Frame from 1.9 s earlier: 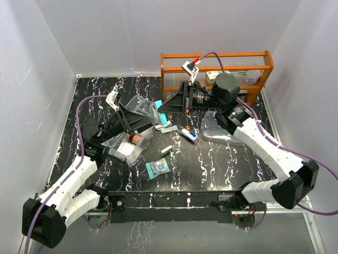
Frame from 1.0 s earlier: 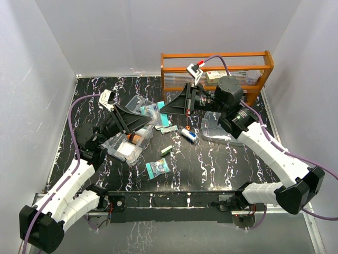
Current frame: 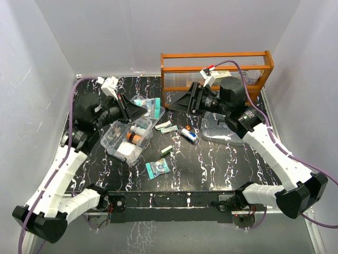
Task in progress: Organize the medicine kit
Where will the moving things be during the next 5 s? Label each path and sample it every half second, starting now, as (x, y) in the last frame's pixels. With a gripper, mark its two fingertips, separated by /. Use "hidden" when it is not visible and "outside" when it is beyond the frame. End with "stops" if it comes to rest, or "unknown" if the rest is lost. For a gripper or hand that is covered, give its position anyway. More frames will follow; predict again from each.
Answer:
clear packet with teal header and pale contents: (147, 108) (125, 131) (127, 140) (129, 147) (130, 151) stops
robot's left gripper: (145, 109)/(146, 109) (124, 130)/(126, 131) (125, 136)/(127, 137) (129, 145)/(131, 145) (126, 149)/(131, 150) (119, 142)/(131, 144) (119, 125)/(136, 128) (111, 117)/(129, 120) (111, 118)/(129, 119) (117, 120)/(134, 123) (117, 120)/(134, 124)
robot's right gripper: (169, 106)/(175, 108) (171, 113)/(177, 115) (169, 115)/(175, 117) (170, 116)/(176, 119) (170, 116)/(176, 119) (170, 116)/(177, 119) (171, 123)/(181, 125) (168, 152)/(179, 152) (165, 165)/(175, 163) (163, 164)/(170, 162) (162, 161)/(165, 160)

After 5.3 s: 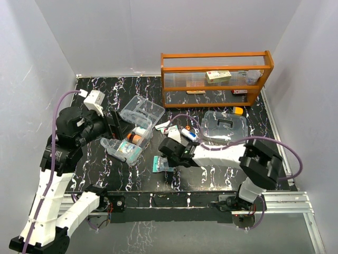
clear packet with teal header and colourful contents: (164, 164) (164, 156) (161, 149) (157, 142) (153, 137) (148, 131) (127, 126) (127, 138) (128, 145) stops
robot's left gripper: (118, 120)/(135, 124) (137, 135)/(148, 137) (151, 146)/(160, 145) (155, 141)/(160, 140) (157, 142)/(158, 142) (149, 129)/(151, 130) (123, 121)/(125, 122) (126, 137)/(128, 138) (133, 141)/(134, 142) (131, 145)/(133, 145) (126, 143)/(132, 145)
robot's right gripper: (170, 161)/(172, 161) (171, 153)/(173, 152) (168, 145)/(171, 144) (167, 143)/(169, 143) (165, 143)/(168, 143) (166, 139)/(176, 140) (171, 136)/(181, 138) (171, 137)/(181, 139) (171, 138)/(180, 140) stops

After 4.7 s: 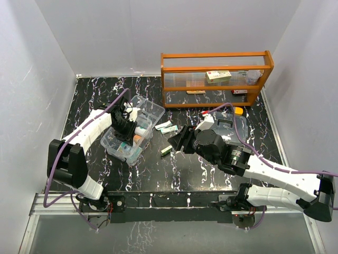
small green box: (166, 151) (166, 151) (166, 151) (166, 151) (166, 151) (166, 151) (166, 151) (166, 151) (162, 141) (152, 123) (127, 115)
robot's left gripper: (130, 145)/(132, 145) (122, 143)/(132, 145) (120, 132)/(131, 135) (132, 115)/(143, 119) (163, 133)/(172, 139) (167, 145)/(177, 153) (164, 145)/(172, 152) (164, 149)/(167, 153) (163, 149)/(165, 152) (152, 122)/(155, 124) (126, 113)/(129, 114)
robot's right gripper: (169, 139)/(178, 140) (169, 140)/(178, 141) (169, 140)/(178, 141) (179, 137)/(188, 141) (194, 145)/(203, 150) (196, 152)/(205, 157) (197, 153)/(205, 159) (195, 153)/(203, 158) stops

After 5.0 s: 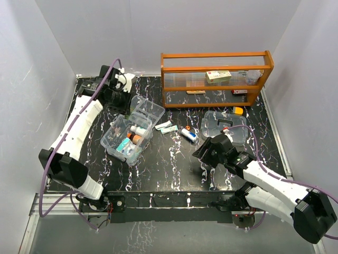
small green box: (127, 114) (118, 130) (116, 136) (114, 141) stops
robot's left gripper: (127, 113)/(130, 114) (116, 126)/(120, 128) (116, 134)/(119, 135) (111, 139)/(115, 141) (109, 138)/(115, 141) (111, 140)/(114, 141) (114, 132)/(119, 133) (127, 133)/(136, 134) (134, 141)/(144, 142) stops
robot's right gripper: (194, 154)/(202, 159) (192, 153)/(200, 158) (191, 152)/(199, 157) (190, 152)/(197, 157) (190, 152)/(197, 157) (189, 151)/(196, 157) (189, 151)/(197, 157) (190, 144)/(199, 148) (188, 138)/(199, 141) (159, 123)/(170, 125) (152, 120)/(161, 122)

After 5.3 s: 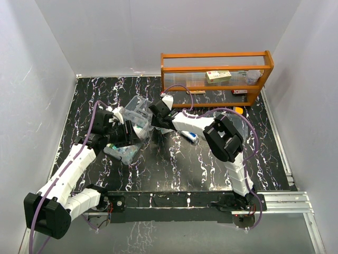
clear divided tray: (143, 113) (154, 118) (164, 128) (169, 133) stops
white and blue tube: (189, 135) (191, 137) hidden hidden (204, 145) (204, 145) (204, 145) (201, 139) (186, 122) (182, 125) (177, 129)
white sachet strip: (163, 126) (169, 133) (177, 145) (180, 150) stops
teal and white sachet strip: (169, 130) (176, 135) (186, 146) (187, 150) stops
robot's left gripper: (133, 143)/(140, 141) (129, 138)/(138, 137) (127, 137)/(137, 135) (125, 132)/(136, 131) (120, 128)/(132, 128) (115, 124)/(128, 126) (116, 126)/(129, 127) (115, 126)/(128, 127) (116, 124)/(130, 124) (118, 122)/(131, 122) (119, 121)/(132, 121)
robot's right gripper: (155, 123)/(161, 124) (164, 131)/(170, 132) (172, 142)/(177, 143) (173, 142)/(182, 144) (199, 135)/(208, 142) (205, 136)/(211, 145) (207, 143)/(210, 148) (204, 135)/(208, 137) (184, 119)/(187, 118) (177, 126)/(179, 123) (174, 130)/(178, 126)

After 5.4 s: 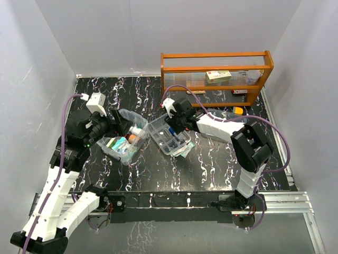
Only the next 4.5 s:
white sachet strip: (180, 150) (180, 150) (180, 150) (180, 150) (180, 150) (180, 150) (180, 150) (180, 147) (175, 135) (164, 120)
robot's left gripper: (118, 121)/(132, 121) (118, 122)/(131, 123) (117, 123)/(131, 124) (99, 116)/(120, 115) (108, 117)/(128, 118) (108, 116)/(128, 118) (109, 118)/(128, 120) (109, 118)/(128, 120) (109, 122)/(128, 123) (112, 126)/(129, 125)
robot's right gripper: (173, 129)/(178, 125) (174, 130)/(175, 129) (175, 126)/(180, 124) (190, 145)/(197, 147) (183, 149)/(186, 151) (183, 149)/(187, 152) (183, 148)/(185, 150) (185, 144)/(186, 145) (180, 131)/(181, 131) (165, 116)/(166, 117)

